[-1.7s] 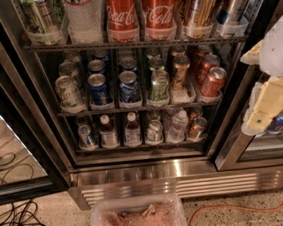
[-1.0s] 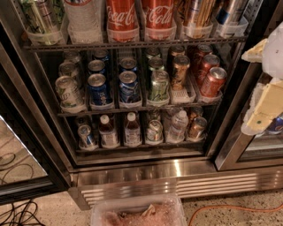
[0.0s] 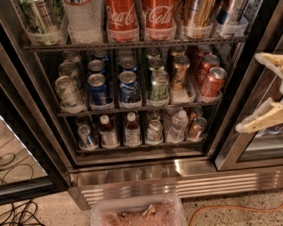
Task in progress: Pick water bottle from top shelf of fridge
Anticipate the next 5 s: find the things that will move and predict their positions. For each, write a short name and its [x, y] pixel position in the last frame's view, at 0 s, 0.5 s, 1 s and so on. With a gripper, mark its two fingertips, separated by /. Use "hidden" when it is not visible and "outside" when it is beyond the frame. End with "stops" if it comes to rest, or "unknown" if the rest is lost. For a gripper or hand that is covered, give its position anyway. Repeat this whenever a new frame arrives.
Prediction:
robot gripper: [256, 56]/[237, 128] [255, 61]/[235, 131] [254, 60]/[234, 131] [254, 57]/[234, 134] [242, 57]/[226, 143] [238, 60]/[222, 146] [225, 57]/[207, 142] [208, 49]/[189, 132] [191, 34]/[173, 117] [177, 37]/[160, 123] [164, 40]/[147, 128]

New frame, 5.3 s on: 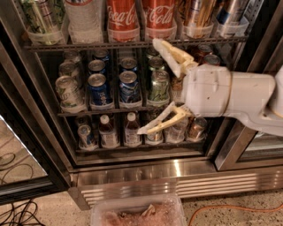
robot gripper: [155, 41]/[138, 132] [141, 46]/[117, 140] [132, 46]/[103, 141] [152, 64]/[108, 146] [168, 76]/[107, 147] [169, 76]/[108, 145] [175, 76]/[108, 140] [172, 79]/[107, 140] [172, 72]/[105, 131] [172, 65]/[103, 122] [167, 56]/[98, 113]

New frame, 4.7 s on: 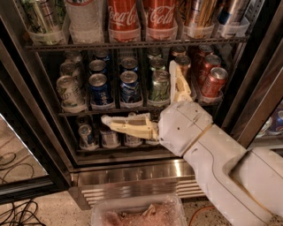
robot gripper: [172, 63]/[103, 119] [164, 52]/[96, 110] [158, 43]/[91, 100] [151, 34]/[86, 92] [141, 29]/[78, 91] [130, 26]/[68, 92] [118, 21]/[61, 90] [111, 17]/[58, 87] [104, 13]/[48, 83] [97, 9]/[37, 79] [98, 9]/[37, 78]

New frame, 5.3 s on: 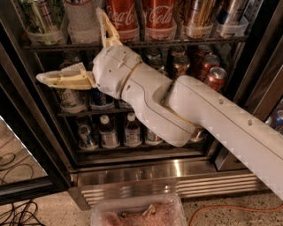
robot gripper: [99, 9]/[37, 77] [103, 9]/[40, 74] [106, 6]/[41, 71] [111, 2]/[45, 62] [111, 7]/[46, 64] [108, 8]/[44, 66] [102, 12]/[39, 69] [105, 4]/[41, 59] [104, 0]/[39, 55] [99, 5]/[34, 61] [95, 8]/[31, 63]

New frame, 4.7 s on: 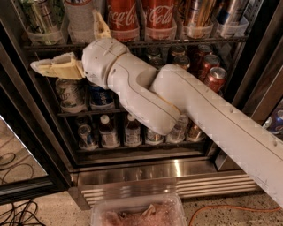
robot gripper: [95, 11]/[31, 65] [95, 7]/[31, 62] [95, 4]/[29, 56] [94, 1]/[27, 48] [95, 0]/[28, 43] [96, 0]/[30, 39] [96, 0]/[30, 35] [94, 0]/[35, 28] [90, 0]/[47, 14] [89, 0]/[52, 10] [88, 0]/[57, 6]

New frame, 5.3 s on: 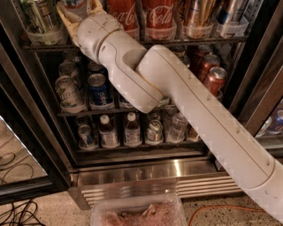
clear plastic water bottle: [76, 15] [73, 11] [69, 7] [69, 4] [69, 4] [58, 13] [46, 32] [72, 50] [98, 68] [99, 74] [106, 93]
robot gripper: [88, 0]/[57, 5] [83, 0]/[53, 2] [78, 0]/[47, 0] [78, 0]/[48, 0] [77, 0]/[48, 0] [66, 6]/[37, 11] [58, 23]/[31, 45] [84, 42]/[59, 64] [111, 61]/[87, 83] [112, 67]/[88, 88] [117, 85]/[93, 106]

